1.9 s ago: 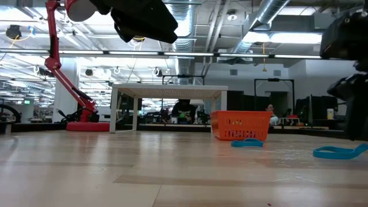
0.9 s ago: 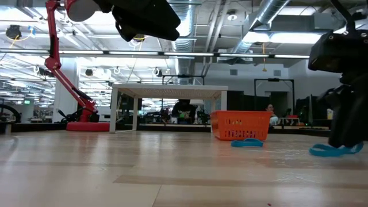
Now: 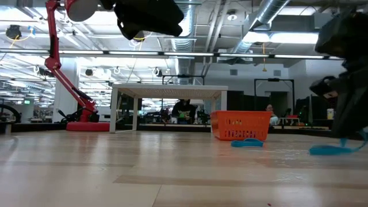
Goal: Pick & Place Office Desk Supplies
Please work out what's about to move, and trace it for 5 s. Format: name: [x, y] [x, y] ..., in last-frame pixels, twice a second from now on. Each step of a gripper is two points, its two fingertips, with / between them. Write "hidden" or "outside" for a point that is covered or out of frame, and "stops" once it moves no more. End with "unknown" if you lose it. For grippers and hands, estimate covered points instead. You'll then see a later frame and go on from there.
blue rubber band: [339, 144] [341, 85] [343, 25] [321, 4] hidden [266, 2] [207, 21] [132, 46] [57, 70] hidden hidden
robot's left gripper: [179, 34]/[179, 23] [216, 5]/outside outside outside outside outside outside [228, 56]/[228, 56] [54, 64]/[54, 64] outside outside
robot's right gripper: [334, 138]/[334, 138] [336, 72]/[336, 72] outside outside outside outside outside outside outside outside outside

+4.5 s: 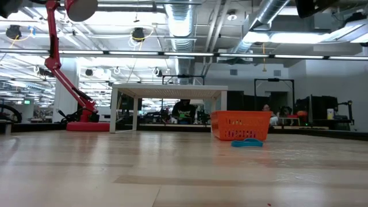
robot's right gripper: outside outside outside/[287, 2] [328, 110]/[314, 112] outside/[357, 133] outside/[366, 134] outside/[367, 147] outside/[362, 174] outside outside [350, 20]/[350, 20]

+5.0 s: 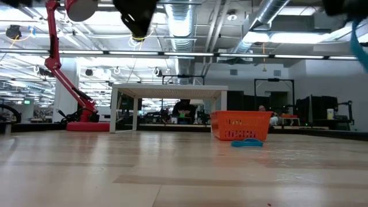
blue rubber band: [362, 45] [337, 22] [332, 7] [335, 8] [302, 50] [149, 62] hidden hidden hidden hidden hidden
robot's left gripper: outside outside outside outside [324, 32]/[324, 32] [167, 57]/[167, 57] [14, 81]/[14, 81] outside outside outside [85, 7]/outside
robot's right gripper: [350, 20]/[350, 20] outside outside outside outside outside outside outside outside outside [286, 71]/[280, 71]

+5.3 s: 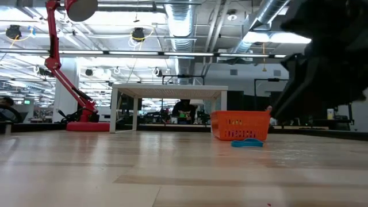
blue rubber band: [247, 143] [247, 143] [247, 143] [253, 127] [268, 87] [283, 47] [292, 16] [302, 10] [290, 7] [284, 4] [298, 4]
robot's right gripper: [275, 119]/[271, 117] [254, 144]/[251, 139] [248, 146]/[245, 141] [249, 152]/[247, 148] [254, 150]/[254, 150] [274, 90]/[274, 90] outside outside outside outside outside

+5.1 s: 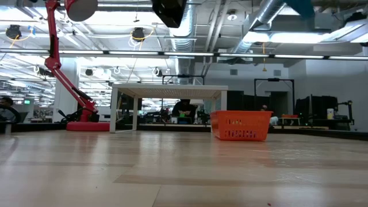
blue rubber band: [300, 3] [286, 8] [249, 29] [153, 69] [30, 56] hidden hidden hidden hidden hidden hidden
robot's left gripper: outside outside outside [145, 77]/[145, 76] [42, 39]/[42, 39] outside outside outside outside outside [24, 27]/outside
robot's right gripper: outside outside outside outside outside outside outside outside outside outside/[256, 5] [257, 6]/[246, 12]

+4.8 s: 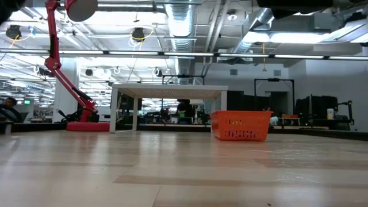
robot's left gripper: outside [80, 25]/[59, 8] [81, 0]/outside [75, 18]/[63, 12] [85, 37]/[77, 33] [96, 50]/[92, 47] [97, 59]/[93, 57] [98, 64]/[93, 63] [98, 66]/[93, 64] stops
robot's right gripper: outside/[255, 6] [252, 9]/[241, 16] outside outside outside [228, 3]/[221, 12] [159, 19]/[158, 23] [163, 22]/[161, 25] [230, 42]/[227, 43] [274, 52]/[271, 54] [285, 61]/[282, 63]

